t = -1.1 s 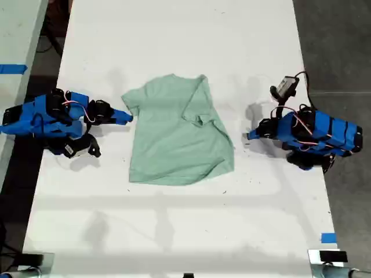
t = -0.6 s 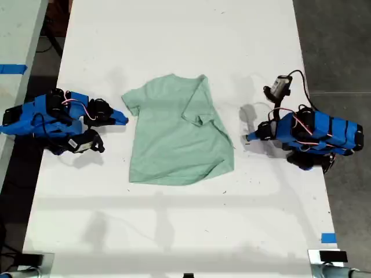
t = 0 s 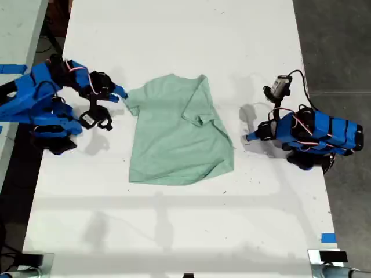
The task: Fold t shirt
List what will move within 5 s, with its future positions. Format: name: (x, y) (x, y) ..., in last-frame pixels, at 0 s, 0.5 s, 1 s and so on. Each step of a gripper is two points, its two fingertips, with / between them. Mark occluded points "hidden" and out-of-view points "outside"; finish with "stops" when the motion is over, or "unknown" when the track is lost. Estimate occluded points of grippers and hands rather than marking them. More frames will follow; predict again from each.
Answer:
robot's left gripper: (121, 101)/(125, 100) (118, 92)/(128, 90) (122, 99)/(130, 97) (122, 99)/(122, 99) (152, 83)/(153, 82) (171, 118)/(172, 118) (162, 98)/(172, 96) (127, 117)/(127, 117) (126, 119)/(126, 119) (126, 116)/(126, 116) (126, 116)/(129, 113)

